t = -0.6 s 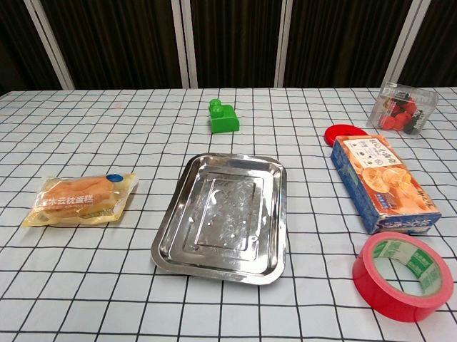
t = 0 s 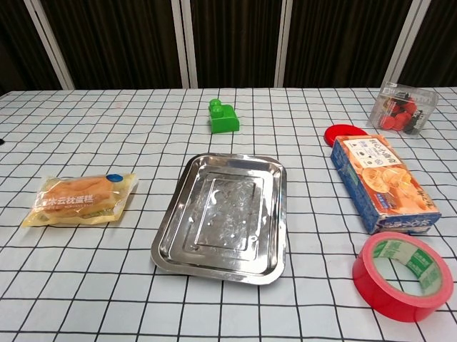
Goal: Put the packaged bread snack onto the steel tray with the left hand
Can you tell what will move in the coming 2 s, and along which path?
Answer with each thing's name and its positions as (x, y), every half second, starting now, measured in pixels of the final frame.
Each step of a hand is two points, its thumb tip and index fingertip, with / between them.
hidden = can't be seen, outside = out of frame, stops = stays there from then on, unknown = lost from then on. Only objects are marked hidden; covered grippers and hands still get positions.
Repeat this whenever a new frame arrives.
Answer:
packaged bread snack: (81, 200) (81, 200) (88, 184) (154, 161) (219, 181)
left robot hand: (0, 232)/(4, 142) (42, 233)/(81, 153) (77, 207)/(103, 146) (144, 182)/(164, 128) (204, 197)/(236, 130)

